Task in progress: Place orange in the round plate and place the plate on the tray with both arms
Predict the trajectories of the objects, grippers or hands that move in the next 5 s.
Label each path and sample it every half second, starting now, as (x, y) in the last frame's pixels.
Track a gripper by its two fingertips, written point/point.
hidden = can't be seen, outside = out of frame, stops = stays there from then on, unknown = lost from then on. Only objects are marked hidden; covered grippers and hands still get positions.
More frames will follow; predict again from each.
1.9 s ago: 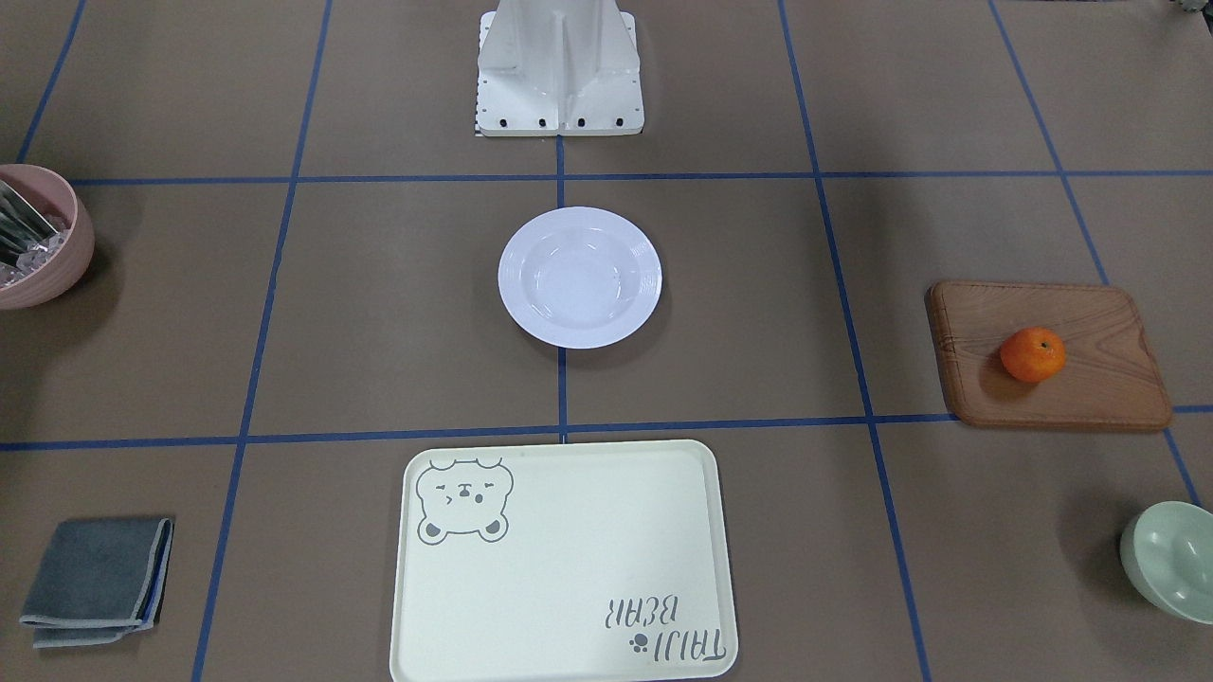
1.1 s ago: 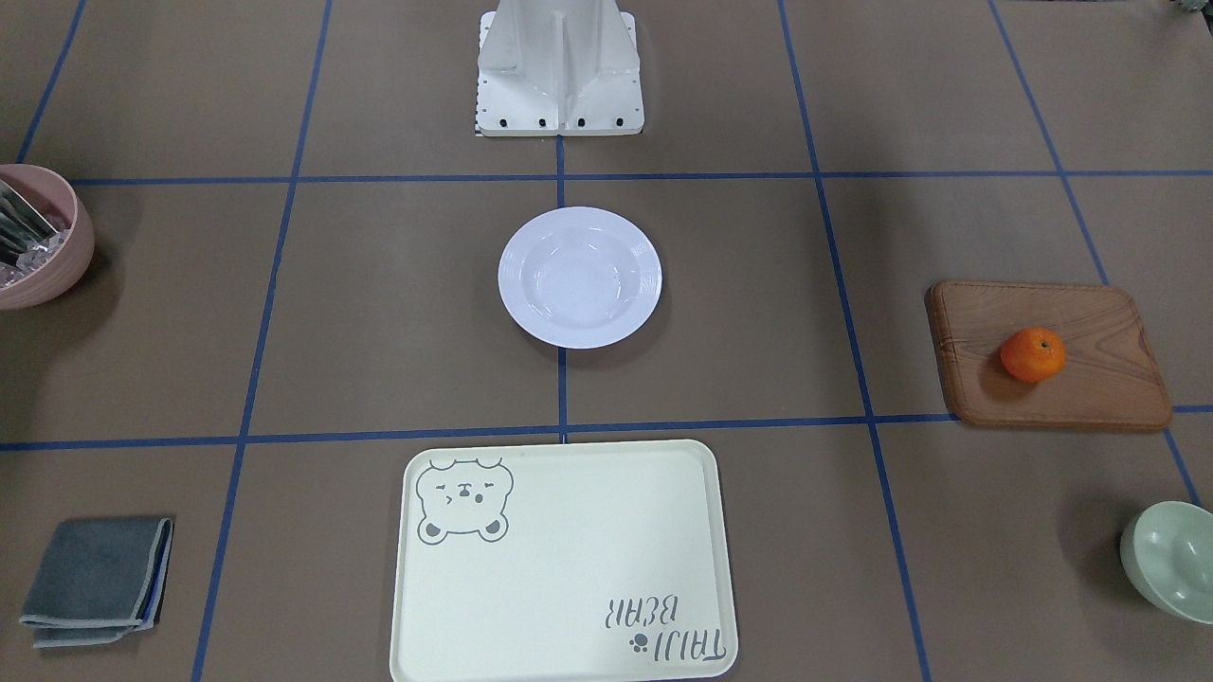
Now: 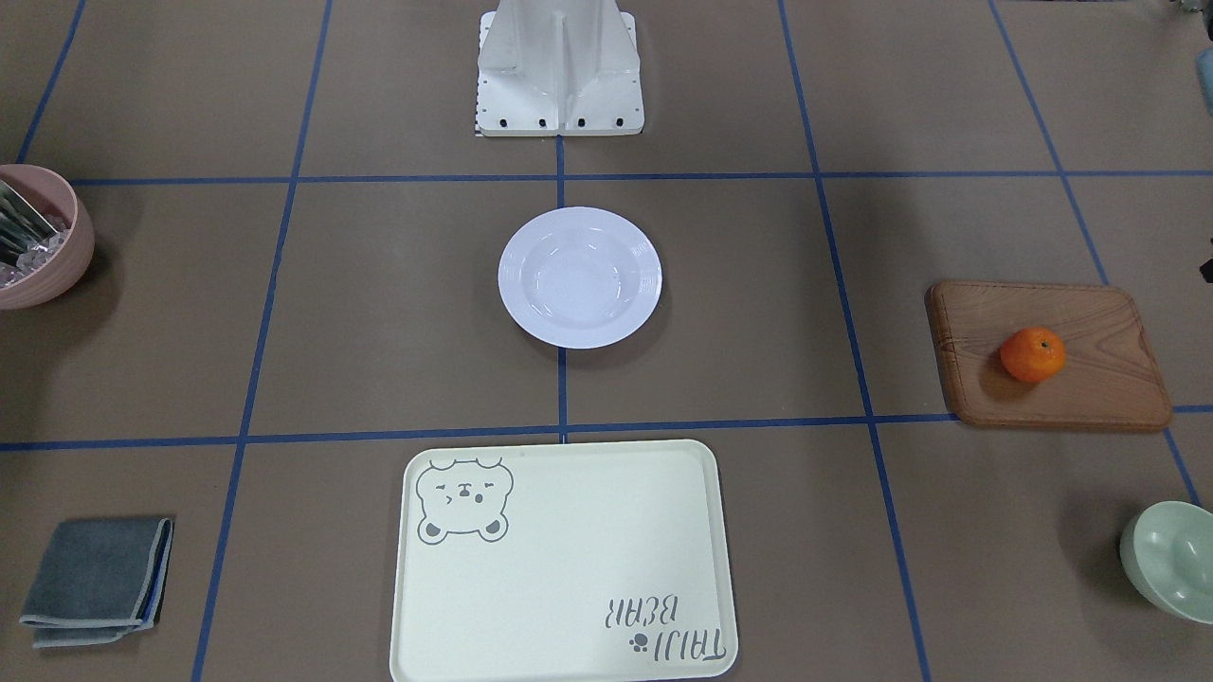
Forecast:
orange: (1033, 354) (1033, 354) (1033, 354) (1033, 354) (1033, 354) (1014, 352) (880, 336) (699, 290) (593, 271) (571, 277) (569, 277)
robot's left gripper: outside/(1210, 275) (1123, 318)/(1054, 318) (1078, 341)/(1013, 342) (1075, 347)/(1011, 348) (1073, 358)/(1011, 359) (1054, 363)/(1005, 363) (933, 347)/(881, 353) (712, 289)/(663, 302) (606, 267)/(560, 280) (602, 279)/(556, 292) (627, 267)/(565, 277)

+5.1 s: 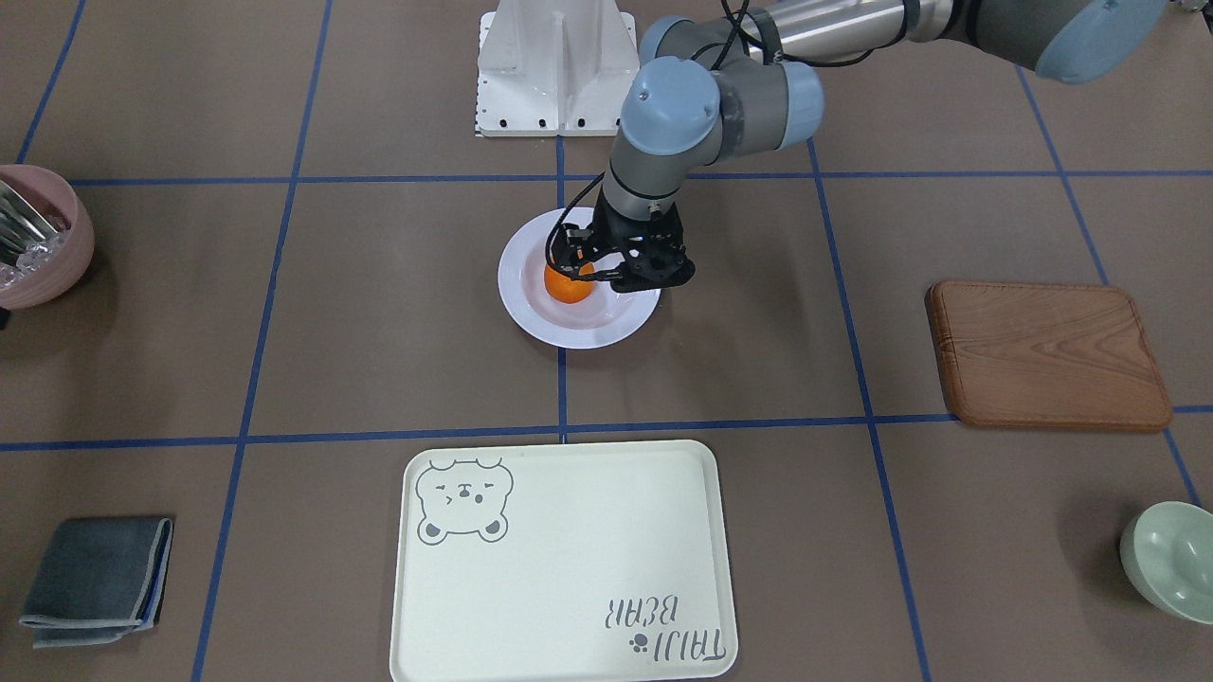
orange: (569, 277) (569, 277) (569, 277) (569, 277) (570, 277) (574, 277) (578, 278) (594, 285) (626, 301) (652, 328) (639, 425)
white round plate: (580, 277) (580, 277) (580, 277) (580, 277) (581, 277) (585, 278) (589, 280) (599, 283) (617, 290) (631, 309) (616, 403)
robot's left gripper: (645, 271)/(581, 279) (772, 324)/(704, 335) (963, 356)/(887, 369) (1048, 355)/(968, 368) (1088, 357)/(1007, 369) (1097, 357)/(1016, 369) (1099, 354)/(1019, 368) stops
robot's right gripper: (5, 314)/outside (282, 336)/(230, 343) (436, 303)/(395, 312) (501, 278)/(463, 291) (518, 273)/(481, 285) (540, 263)/(502, 277) (553, 260)/(516, 273) (556, 267)/(533, 274) (560, 270)/(551, 273) (579, 279)/(578, 280) (556, 344)/(554, 344)

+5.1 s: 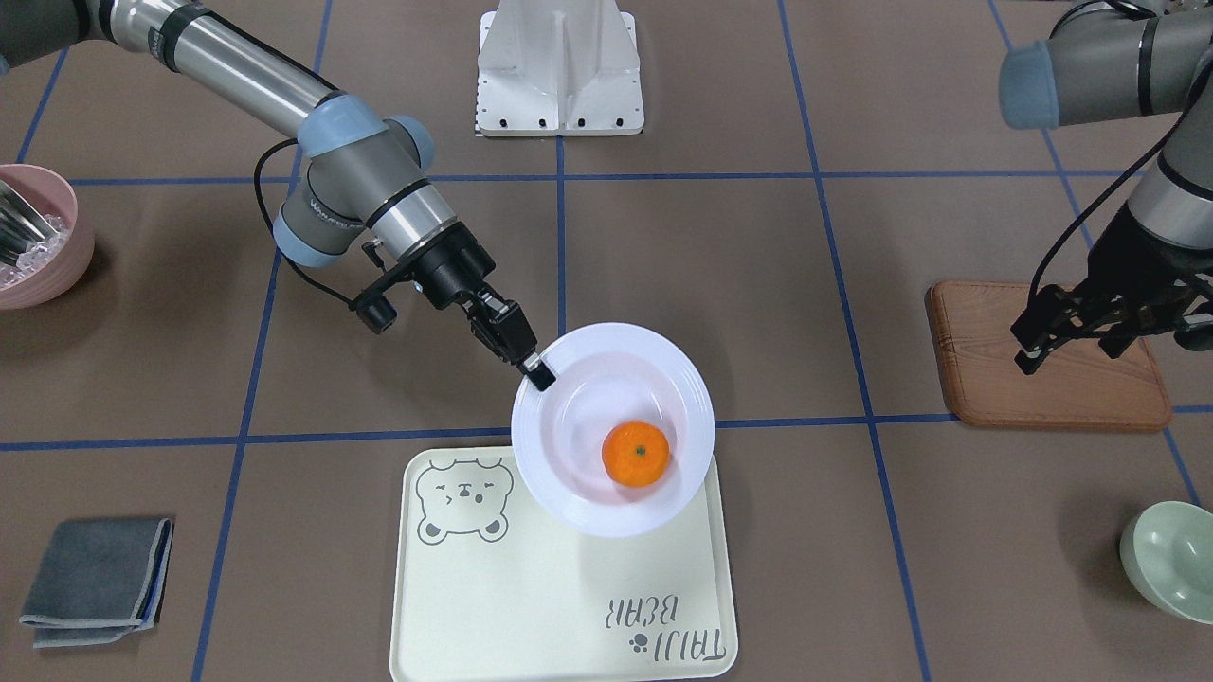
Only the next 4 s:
orange: (635, 453) (602, 562) (588, 575) (579, 572) stops
white round plate: (612, 430) (582, 536) (572, 551) (564, 551) stops
robot's left gripper: (1106, 352)/(1026, 366) (1107, 352)/(1027, 367) (1107, 352)/(1028, 367) (1107, 353)/(1027, 368) (1132, 345)/(1051, 359) outside/(1179, 290) outside outside outside
robot's right gripper: (547, 383)/(546, 383) (520, 493)/(519, 492) (513, 509)/(510, 507) (465, 481)/(425, 470) (225, 425)/(152, 413) outside outside outside outside

